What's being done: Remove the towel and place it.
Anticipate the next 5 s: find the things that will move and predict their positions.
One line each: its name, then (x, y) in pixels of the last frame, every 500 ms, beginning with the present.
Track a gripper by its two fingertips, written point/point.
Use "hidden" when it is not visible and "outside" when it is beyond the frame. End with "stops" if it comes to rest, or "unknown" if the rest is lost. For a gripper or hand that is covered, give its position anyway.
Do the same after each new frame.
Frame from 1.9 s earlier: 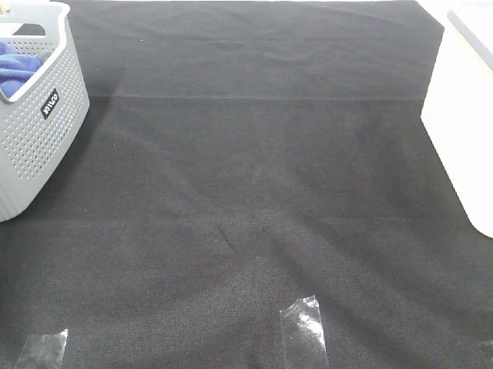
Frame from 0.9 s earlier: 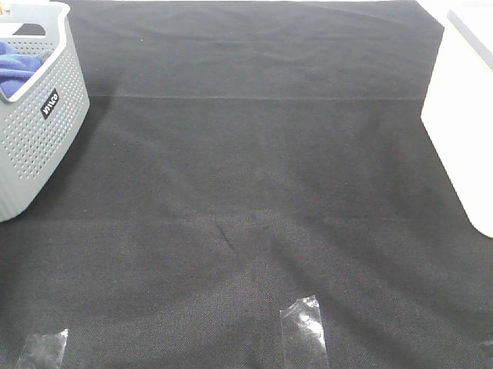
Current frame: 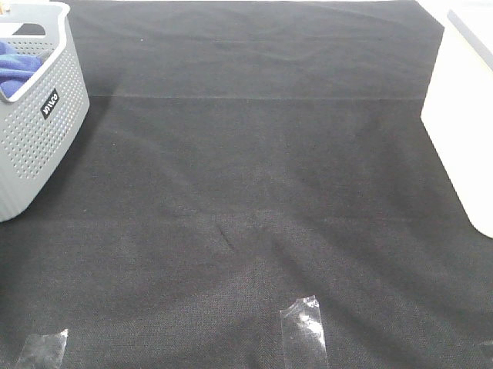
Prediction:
blue towel: (14, 72) (14, 70) (12, 68) (20, 57) (61, 53) (122, 51) (131, 49) (139, 51) (160, 63) (176, 49) (190, 67)
right gripper: outside outside outside outside (411, 81)/(368, 134) (321, 37)/(298, 77) (259, 27)/(246, 57) (216, 36)/(208, 57) (220, 52)/(221, 60) (260, 41)/(262, 48) outside

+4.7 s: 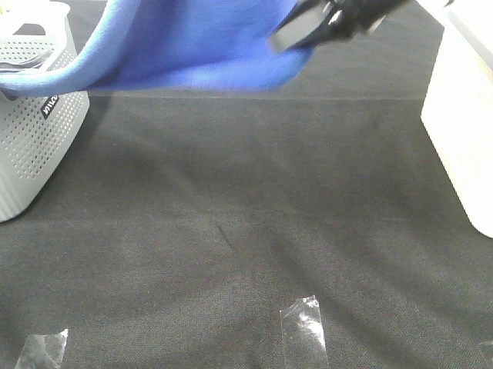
blue towel: (181, 45) (194, 78) (251, 81) (269, 72) (247, 72) (258, 72) (251, 68) (247, 55) (246, 55) (253, 57) (259, 55)

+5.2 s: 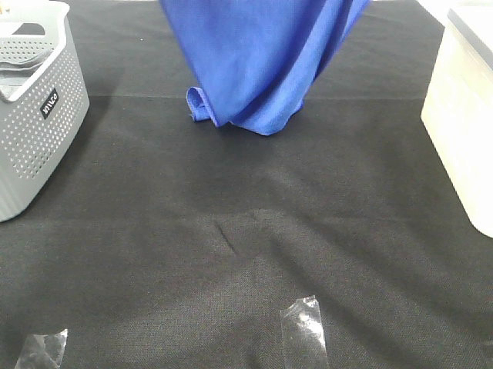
blue towel: (260, 54) (246, 65) (245, 77) (269, 116) (259, 163) (262, 240) (256, 267) (262, 271) (267, 272) stops
left gripper: outside outside (70, 43)/(64, 55) (40, 108)/(33, 124) (6, 164)/(2, 175) (17, 291)/(9, 306) outside outside outside outside outside

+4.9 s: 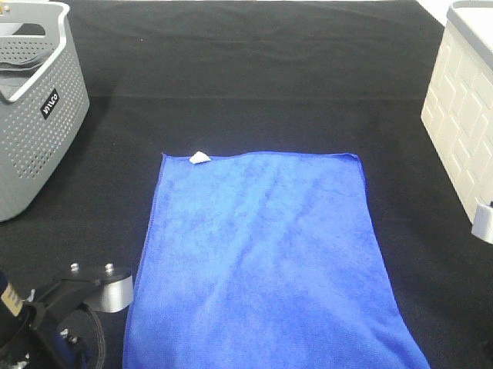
left gripper: outside outside (177, 314)/(152, 326) (140, 238)/(81, 233) (148, 193)/(84, 186) (146, 155)/(85, 154) (164, 135)/(115, 142) (179, 156)/(136, 165) (183, 161)/(140, 171) (185, 160)/(142, 169) (203, 164)/(159, 171)
right gripper: outside outside (448, 260)/(465, 276) (455, 148)/(490, 156) (420, 108)/(475, 120) (381, 99)/(435, 114) (351, 105)/(398, 117) (351, 129)/(395, 140) (347, 153)/(391, 164) (346, 162)/(387, 172) (340, 161)/(381, 171)

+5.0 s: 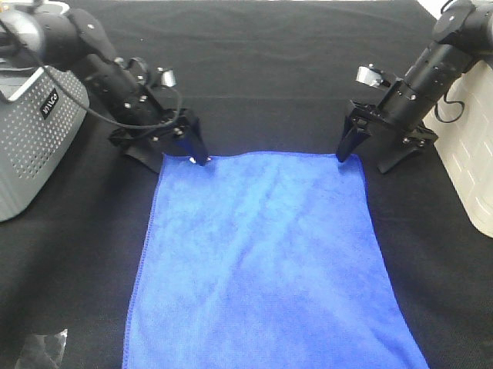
blue towel: (267, 272) (267, 272) (267, 272) (272, 268) (275, 250) (274, 232) (273, 229) (273, 231) (274, 233) (274, 236) (275, 243)
left gripper: (203, 164)/(159, 171) (200, 168)/(170, 174) (196, 172)/(181, 176) (192, 162)/(188, 165) (192, 111)/(187, 114) (187, 67)/(182, 70) (190, 62)/(184, 64) (195, 66)/(189, 68) (199, 73)/(193, 76) (201, 82)/(195, 85) (202, 90)/(196, 92)
right gripper: (340, 161)/(381, 171) (338, 164)/(365, 172) (335, 168)/(348, 172) (335, 155)/(339, 157) (339, 115)/(343, 117) (338, 77)/(342, 80) (336, 69)/(340, 72) (334, 69)/(339, 71) (332, 70)/(337, 72) (329, 74)/(334, 76) (324, 85)/(330, 86)

